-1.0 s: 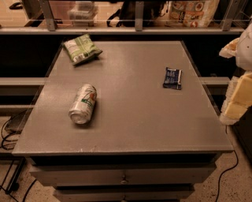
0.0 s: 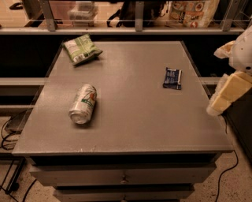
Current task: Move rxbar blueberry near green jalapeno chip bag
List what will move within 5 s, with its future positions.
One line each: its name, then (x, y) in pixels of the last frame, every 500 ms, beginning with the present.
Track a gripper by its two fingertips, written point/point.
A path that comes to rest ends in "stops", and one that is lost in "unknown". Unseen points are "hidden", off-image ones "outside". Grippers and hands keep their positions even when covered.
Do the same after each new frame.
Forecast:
blue rxbar blueberry bar: (172, 79) (172, 79) (172, 79) (172, 79) (172, 79) (172, 79) (172, 79) (172, 79) (172, 79) (174, 78) (176, 73)
robot gripper with yellow fingers: (211, 112)/(216, 54) (200, 105)/(209, 55) (193, 101)/(203, 56) (185, 97)/(196, 56) (172, 91)/(185, 53) (164, 89)/(180, 54) (160, 87)/(177, 54) (161, 89)/(178, 58) (162, 89)/(175, 65) (164, 84)/(170, 72) (166, 77)/(169, 70)

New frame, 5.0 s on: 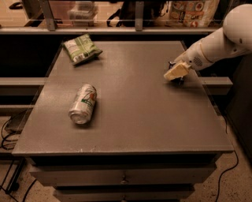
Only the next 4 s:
blue rxbar blueberry bar: (176, 73) (170, 59) (160, 46) (153, 49) (137, 54) (117, 59) (104, 61) (96, 62) (94, 64)
robot gripper with yellow fingers: (166, 77)/(169, 70) (160, 64)/(163, 55) (150, 50)/(154, 40) (144, 52)/(148, 42) (129, 57)/(133, 46) (109, 61)/(113, 52) (95, 62)/(99, 54) (86, 61)/(92, 52) (81, 58)/(93, 44)

